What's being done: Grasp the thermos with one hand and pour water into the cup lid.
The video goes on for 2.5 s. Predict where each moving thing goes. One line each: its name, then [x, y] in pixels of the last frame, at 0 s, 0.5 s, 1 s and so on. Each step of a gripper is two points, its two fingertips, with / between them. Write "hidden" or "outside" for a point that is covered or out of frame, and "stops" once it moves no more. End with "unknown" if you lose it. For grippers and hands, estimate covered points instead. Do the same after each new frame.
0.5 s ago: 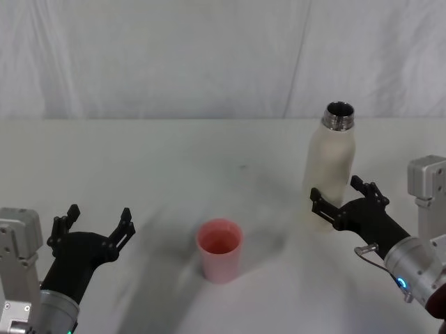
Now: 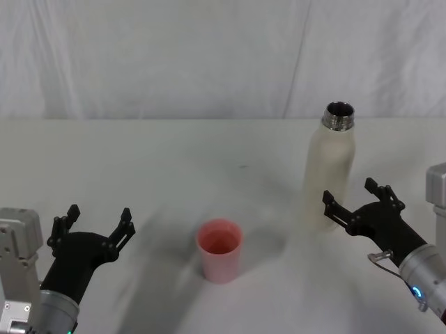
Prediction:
robot's right gripper: [325, 190]/[365, 180] [336, 191]/[379, 181] [330, 204]/[374, 192] [320, 219]/[363, 205] stops

